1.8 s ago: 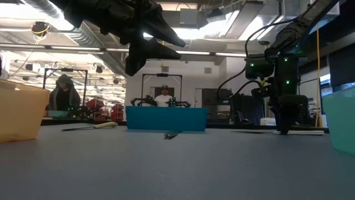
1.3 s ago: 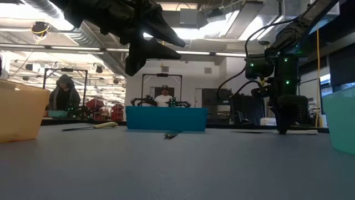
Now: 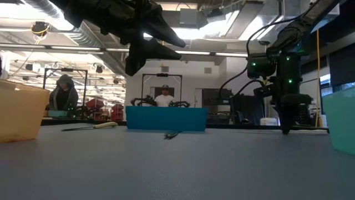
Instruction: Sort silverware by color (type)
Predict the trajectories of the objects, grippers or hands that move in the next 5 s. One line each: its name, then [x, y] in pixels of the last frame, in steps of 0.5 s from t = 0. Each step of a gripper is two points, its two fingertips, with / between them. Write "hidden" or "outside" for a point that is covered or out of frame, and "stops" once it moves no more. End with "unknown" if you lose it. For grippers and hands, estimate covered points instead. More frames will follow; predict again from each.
teal plastic knife: [281, 131] [276, 115] [270, 99] [259, 82] [259, 62] [244, 40] [230, 35] [217, 33] [216, 29] [216, 27] [215, 26]
robot's left gripper: [181, 55]/[184, 45] [181, 56]/[185, 46] [181, 56]/[185, 46] [181, 53]/[185, 43] [182, 51]/[185, 40] [184, 50]/[188, 38] [180, 51]/[186, 39] [179, 53]/[185, 40] [199, 61]/[205, 47] [212, 47]/[217, 33] [207, 50]/[213, 36]
robot's right gripper: [285, 133]/[285, 133] [281, 121]/[281, 121] [275, 98]/[275, 98] [266, 84]/[266, 84] [269, 72]/[269, 72] [255, 53]/[254, 53] [215, 34]/[214, 34] [213, 22]/[213, 22] [214, 15]/[214, 15] [214, 7]/[214, 7] outside

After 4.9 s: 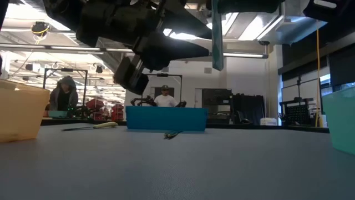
teal plastic knife: [217, 28] [208, 21] [200, 15] [199, 14] [200, 13] [198, 14] [194, 16] [191, 28] [185, 31] hidden [25, 12]
robot's left gripper: [208, 50]/[214, 36] [206, 51]/[213, 37] [208, 45]/[214, 32] [207, 42]/[213, 31] [210, 39]/[212, 34] [208, 43]/[210, 38] [208, 43]/[211, 37] [211, 52]/[213, 47] [211, 60]/[213, 55] [173, 15]/[174, 10] outside
robot's right gripper: [217, 3]/[217, 3] outside outside outside outside outside outside outside outside outside outside

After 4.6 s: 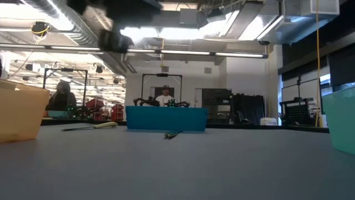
teal plastic knife: hidden [25, 12] [17, 45] [11, 69] [9, 79] [8, 84] hidden hidden hidden hidden hidden
robot's left gripper: [161, 6]/[162, 0] [67, 8]/[70, 1] [9, 61]/[10, 57] [7, 81]/[8, 78] [2, 99]/[3, 97] [2, 99]/[3, 97] [1, 101]/[4, 95] outside/[1, 94] outside outside [72, 20]/outside
robot's right gripper: outside outside outside outside outside outside outside outside outside [245, 5]/[226, 10] outside

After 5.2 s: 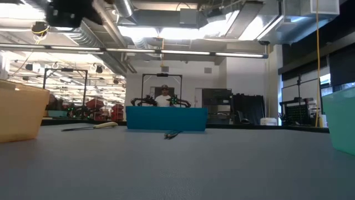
brown-handled knife: [171, 134] [171, 134] [171, 134] [171, 134] [171, 134] [171, 134] [171, 134] [171, 134] [171, 134] [167, 134] [157, 133]
robot's left gripper: [102, 22]/[110, 3] [152, 17]/[160, 2] [175, 43]/[184, 29] [185, 63]/[196, 55] [180, 103]/[192, 99] [167, 108]/[178, 108] [160, 118]/[172, 118] [162, 126]/[174, 126] [162, 131]/[174, 131] [157, 132]/[168, 133] [151, 134]/[163, 135]

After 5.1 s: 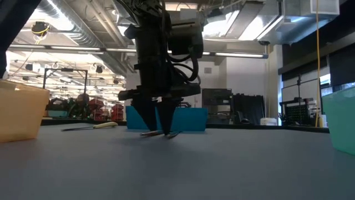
brown-handled knife: [155, 133] [152, 132] [151, 132] [147, 132] [143, 132] [141, 123] [145, 99] [152, 80] [161, 81] [165, 81] hidden
robot's left gripper: [151, 134]/[162, 135] [154, 134]/[158, 134] [156, 134]/[157, 134] [152, 132]/[153, 132] [144, 132]/[145, 132] [144, 125]/[145, 125] [146, 99]/[147, 99] [151, 79]/[152, 79] [158, 83]/[158, 83] [162, 82]/[162, 82] [161, 95]/[162, 95]

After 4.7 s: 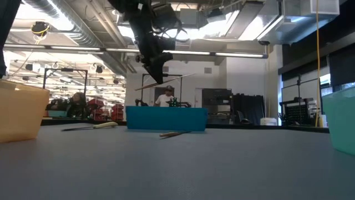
robot's left gripper: [160, 83]/[161, 83] [162, 100]/[163, 100] [162, 115]/[162, 115] [160, 120]/[161, 120] [160, 120]/[162, 121] [160, 119]/[163, 121] [165, 117]/[168, 119] [165, 117]/[168, 119] [165, 117]/[168, 119] [165, 117]/[168, 118] [170, 94]/[174, 95]

